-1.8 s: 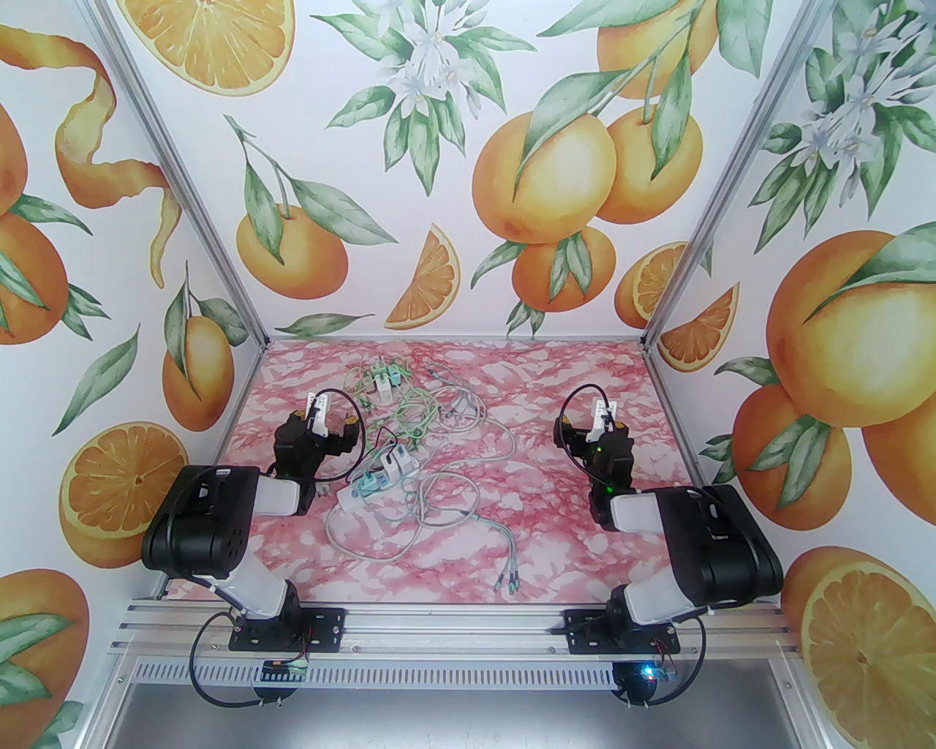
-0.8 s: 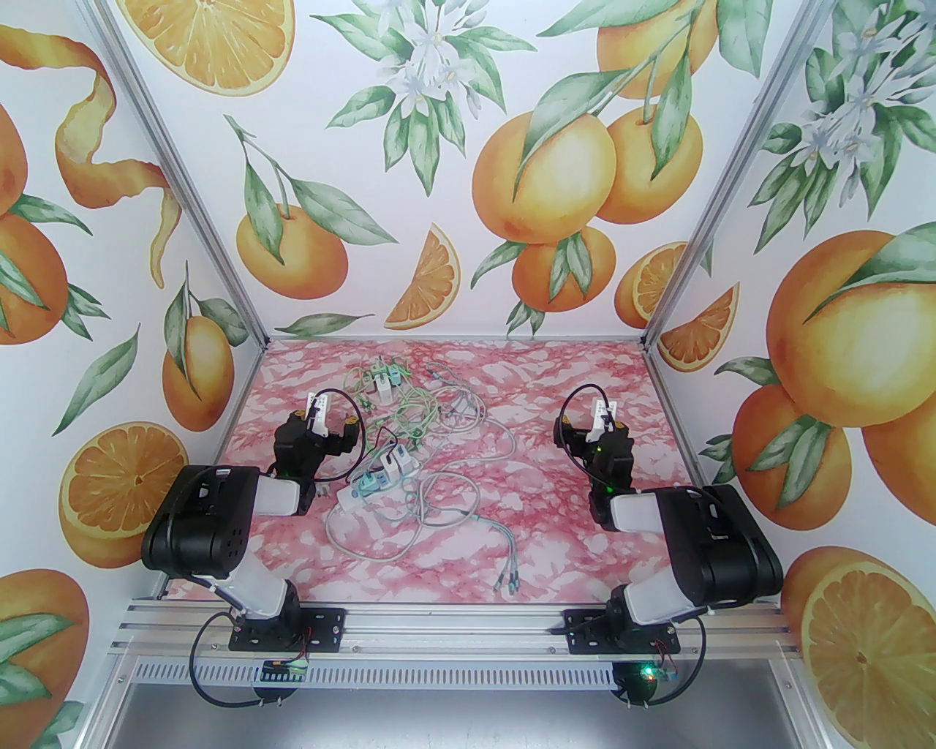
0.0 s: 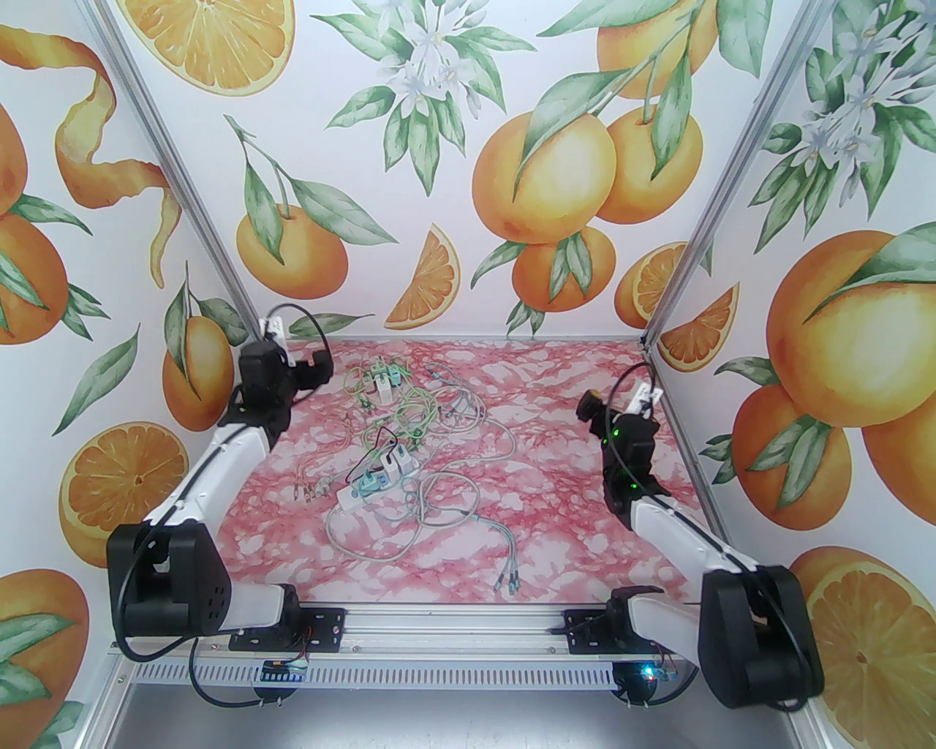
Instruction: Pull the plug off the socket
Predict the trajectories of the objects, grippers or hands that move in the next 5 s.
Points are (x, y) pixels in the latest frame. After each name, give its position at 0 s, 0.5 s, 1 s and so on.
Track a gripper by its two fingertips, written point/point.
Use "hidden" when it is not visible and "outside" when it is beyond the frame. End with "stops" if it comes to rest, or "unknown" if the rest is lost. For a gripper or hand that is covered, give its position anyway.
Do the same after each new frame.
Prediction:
white power strip: (379, 481) (379, 481) (379, 481) (392, 477) (409, 470) (409, 470) (410, 470) (422, 471) (432, 470) stops
teal charger plug: (371, 481) (371, 481) (371, 481) (386, 476) (404, 470) (405, 468) (406, 468) (421, 468) (433, 467) stops
white charger plug: (392, 464) (392, 464) (392, 464) (404, 459) (420, 452) (420, 451) (420, 450) (426, 446) stops
left gripper: (301, 363)/(325, 355) (317, 420)/(329, 436) (324, 466)/(335, 481) (353, 481)/(362, 494) (379, 483)/(388, 496) (360, 464)/(370, 480) (362, 464)/(372, 481) (398, 477)/(407, 493) (411, 481)/(418, 498) (398, 460)/(404, 477) (392, 449)/(398, 466)
right gripper: (592, 395)/(638, 413) (550, 404)/(573, 424) (491, 431)/(514, 445) (461, 466)/(483, 473) (443, 491)/(463, 492) (436, 507)/(456, 507) (442, 524)/(458, 516) (479, 480)/(491, 488) (503, 454)/(515, 464) (477, 468)/(493, 476) (449, 476)/(466, 483)

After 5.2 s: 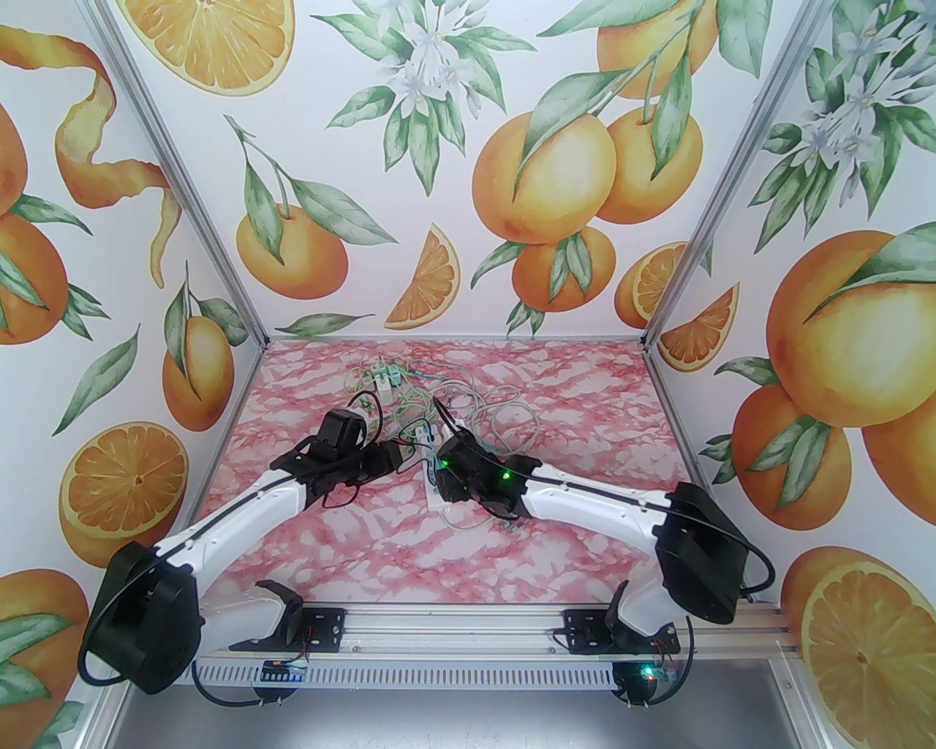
left gripper: (392, 448)/(398, 465) (386, 451)/(392, 468) (379, 449)/(385, 467) (374, 446)/(380, 464) (371, 443)/(377, 460) (371, 441)/(377, 459) (371, 440)/(376, 458) (370, 441)/(376, 459) (371, 443)/(377, 461) (371, 445)/(377, 462) (406, 456)/(412, 473)
right gripper: (442, 477)/(458, 483) (431, 473)/(449, 477) (410, 483)/(430, 488) (414, 478)/(435, 482) (423, 474)/(445, 477) (427, 487)/(447, 490) (429, 486)/(448, 489) (429, 480)/(448, 482) (427, 475)/(447, 476) (426, 470)/(446, 470) (434, 476)/(455, 476)

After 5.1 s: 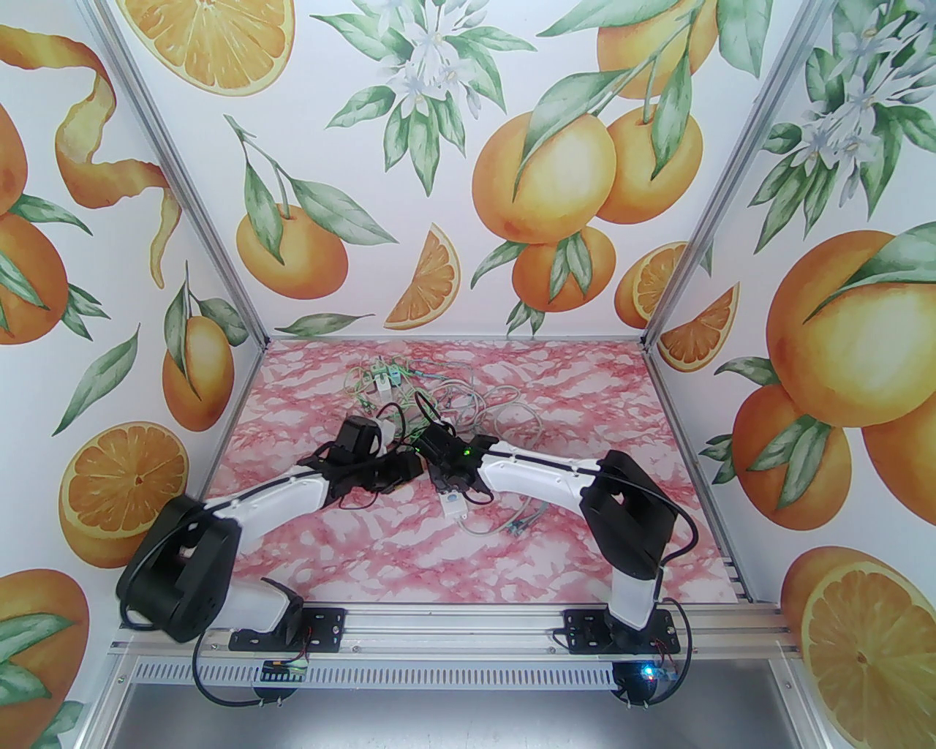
white power strip: (446, 477) (446, 477) (448, 477) (452, 477) (453, 477) (463, 481) (475, 487) (486, 491) stops
left gripper: (414, 458)/(420, 475) (419, 475)/(424, 494) (427, 484)/(431, 502) (439, 490)/(444, 507) (441, 490)/(446, 508) (437, 480)/(441, 498) (431, 468)/(434, 486) (425, 458)/(428, 477) (422, 460)/(425, 479) (420, 466)/(423, 485) (427, 461)/(430, 479)
right gripper: (436, 477)/(456, 477) (436, 477)/(456, 477) (438, 477)/(458, 477) (441, 477)/(462, 477) (443, 477)/(463, 477) (456, 466)/(477, 467) (472, 453)/(493, 455) (488, 447)/(508, 450) (499, 473)/(519, 476) (512, 492)/(532, 494) (513, 488)/(533, 489)

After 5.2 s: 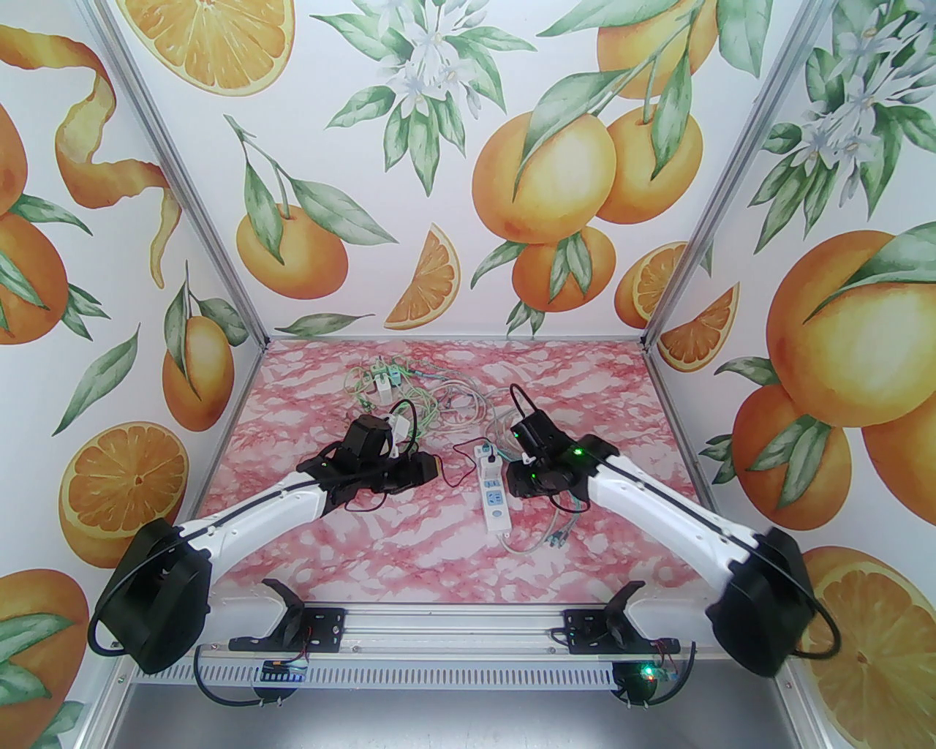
left gripper: (430, 459)/(433, 477) (429, 459)/(432, 477) (426, 458)/(429, 476) (425, 453)/(428, 471) (428, 443)/(430, 461) (431, 438)/(433, 456) (439, 445)/(440, 462) (444, 450)/(446, 468) (443, 452)/(445, 470) (448, 461)/(450, 478) (455, 467)/(457, 485)
right gripper: (513, 486)/(534, 487) (507, 481)/(533, 482) (504, 466)/(531, 468) (498, 459)/(524, 462) (477, 469)/(504, 472) (471, 470)/(497, 473) (475, 462)/(499, 464) (473, 461)/(495, 462) (475, 461)/(496, 462) (473, 459)/(495, 461) (466, 455)/(488, 456)

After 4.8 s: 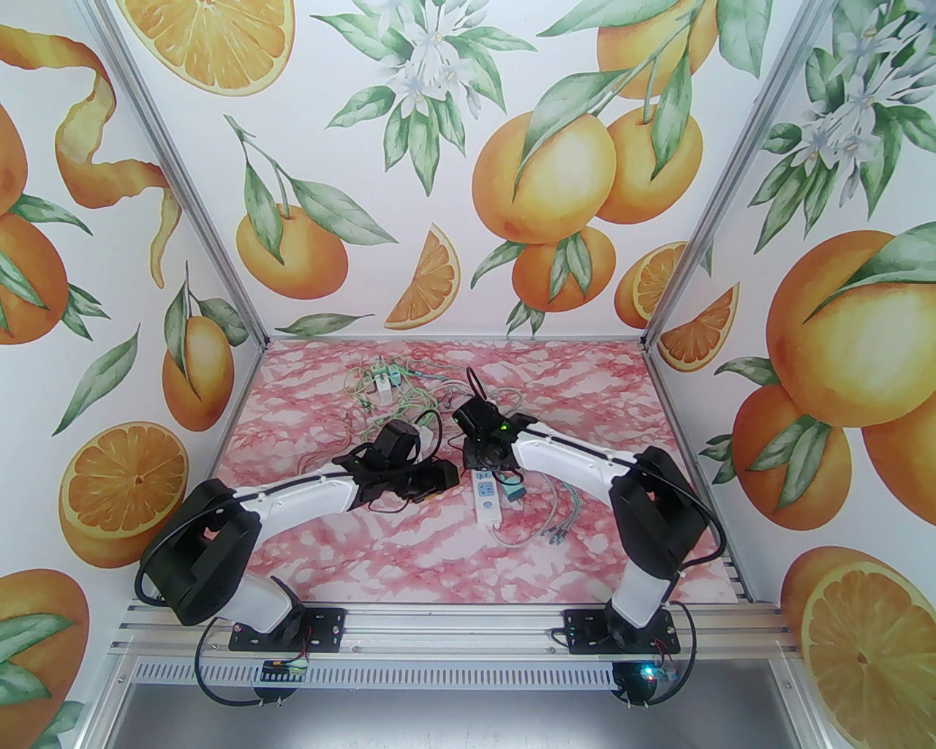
white power strip: (484, 483) (471, 473) stops
left gripper: (453, 467)/(456, 484) (457, 468)/(459, 487) (459, 469)/(460, 488) (460, 469)/(461, 488) (461, 468)/(462, 487) (462, 468)/(464, 487) (462, 468)/(464, 487) (445, 467)/(448, 486) (405, 451)/(410, 469) (389, 446)/(395, 464) (388, 448)/(394, 466)
right gripper: (471, 458)/(493, 459) (459, 449)/(481, 451) (456, 448)/(478, 449) (456, 448)/(478, 448) (455, 447)/(477, 447) (456, 443)/(478, 445) (456, 445)/(478, 446) (453, 446)/(475, 448) (440, 461)/(462, 462) (432, 464)/(454, 467) (429, 461)/(451, 464)

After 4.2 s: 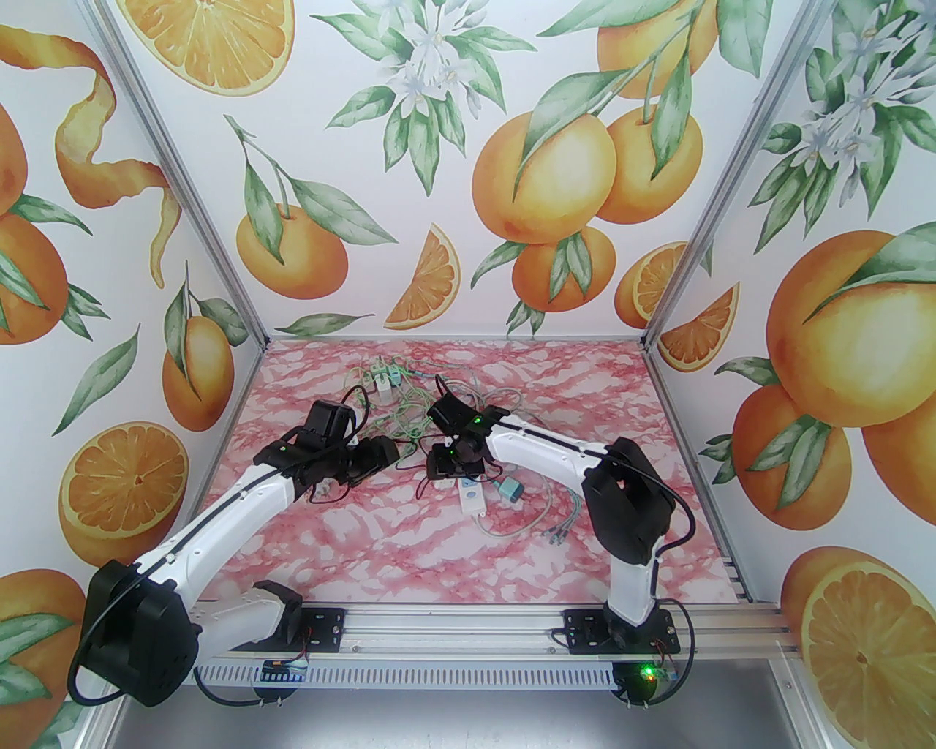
white power strip: (468, 474) (469, 474) (470, 474) (471, 474) (471, 474) (471, 474) (471, 474) (471, 474) (473, 472) (475, 471) (497, 471)
teal charger plug: (510, 490) (510, 490) (510, 490) (510, 490) (510, 490) (510, 490) (510, 490) (510, 490) (512, 490) (513, 490) (538, 483)
left gripper: (389, 445)/(395, 462) (388, 447)/(394, 464) (388, 449)/(394, 466) (387, 450)/(392, 467) (381, 444)/(387, 463) (397, 435)/(400, 453) (425, 431)/(423, 448) (450, 440)/(443, 456) (460, 439)/(452, 455) (470, 438)/(461, 453) (480, 437)/(471, 452)
right gripper: (434, 467)/(456, 468) (431, 463)/(453, 466) (427, 459)/(449, 463) (421, 457)/(444, 461) (406, 460)/(432, 464) (431, 446)/(458, 452) (473, 432)/(498, 440) (497, 434)/(521, 443) (497, 439)/(520, 448) (496, 443)/(520, 452) (496, 448)/(519, 456)

